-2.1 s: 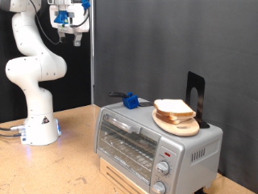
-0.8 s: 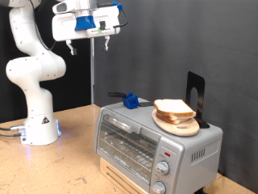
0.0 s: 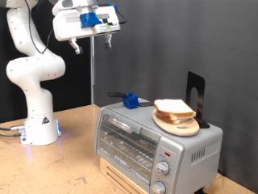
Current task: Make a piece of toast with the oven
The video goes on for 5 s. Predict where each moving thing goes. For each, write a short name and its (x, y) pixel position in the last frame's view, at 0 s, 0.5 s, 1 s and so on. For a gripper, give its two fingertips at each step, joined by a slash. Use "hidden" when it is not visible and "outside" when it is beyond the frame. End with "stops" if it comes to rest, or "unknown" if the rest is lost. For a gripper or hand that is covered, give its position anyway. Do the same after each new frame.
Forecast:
glass oven door with gray handle: (126, 145) (126, 145) (126, 145) (126, 145) (126, 145) (126, 145) (126, 145) (124, 145) (116, 152) (108, 164) (100, 176)
gripper: (82, 53)/(106, 49) (97, 51)/(116, 41) (92, 61)/(112, 48) (88, 78)/(110, 67) (89, 82)/(110, 71) (89, 104)/(111, 93) (90, 120)/(111, 109) (84, 126)/(106, 116) (64, 134)/(88, 126) (43, 151)/(70, 146) (33, 171)/(61, 168)

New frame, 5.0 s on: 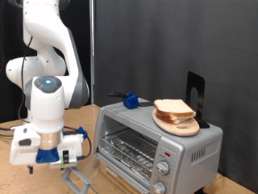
glass oven door with gray handle: (100, 176) (97, 182) stops
gripper: (33, 171)/(61, 168) (31, 184)/(59, 181) (26, 182)/(54, 178) (19, 178)/(49, 174) (36, 169)/(63, 158) (56, 144)/(78, 127) (59, 121)/(82, 105) (83, 107)/(99, 87) (97, 89)/(104, 74) (116, 74)/(113, 60) (127, 54)/(118, 47)

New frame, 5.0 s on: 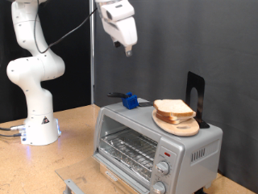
gripper: (127, 54)/(118, 47) (132, 43)/(123, 36) (132, 50)/(121, 45) (131, 55)/(120, 50) (131, 74)/(120, 69) (131, 90)/(119, 85) (133, 99)/(122, 93) (134, 102)/(124, 95) (133, 104)/(125, 96) (134, 104)/(125, 96) (131, 104)/(126, 98)

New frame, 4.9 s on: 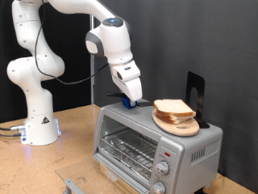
spatula with blue grip block: (130, 100) (130, 99) (131, 83) (131, 84) (118, 87) (103, 92) (99, 95) (105, 98) (111, 102) (116, 104) (120, 101)
gripper: (132, 104)/(125, 97) (131, 103)/(127, 98) (131, 87)/(126, 82) (134, 86)/(132, 81) (110, 93)/(112, 87) (91, 97)/(94, 90) (92, 99)/(95, 92) (99, 103)/(102, 95) (105, 107)/(107, 99) (110, 110)/(112, 102) (114, 107)/(116, 99)

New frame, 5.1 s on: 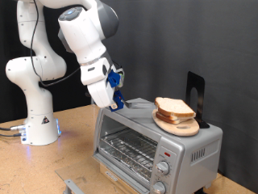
spatula with blue grip block: (121, 101) (123, 99) (128, 96) (130, 98) (133, 100) (137, 101) (145, 101) (153, 102) (158, 104) (158, 99) (154, 91)
slice of white bread: (175, 107) (177, 107) (180, 105) (180, 107) (180, 107) (181, 108) (181, 108) (182, 108) (183, 109) (182, 104) (177, 98)
gripper: (115, 106)/(117, 98) (118, 104)/(119, 97) (122, 101)/(123, 93) (124, 104)/(125, 95) (126, 105)/(127, 97) (132, 106)/(132, 97) (141, 107)/(141, 99) (149, 107)/(149, 100) (156, 109)/(155, 103) (156, 105)/(155, 100) (150, 94)/(149, 90)

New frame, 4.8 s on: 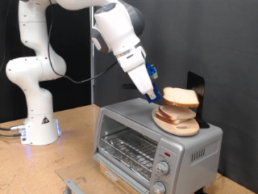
spatula with blue grip block: (156, 93) (150, 90) (149, 91) (148, 94) (147, 96) (150, 97) (154, 92) (150, 85) (131, 88) (113, 94) (103, 101)
slice of white bread: (180, 97) (173, 98) (171, 100) (170, 103) (170, 105) stops
gripper: (153, 97)/(152, 93) (146, 93)/(145, 89) (145, 95)/(145, 91) (143, 98)/(143, 93) (143, 100)/(143, 94) (145, 102)/(144, 97) (154, 97)/(150, 93) (149, 89)/(146, 85) (132, 89)/(130, 86) (107, 98)/(108, 95) (98, 105)/(101, 102)

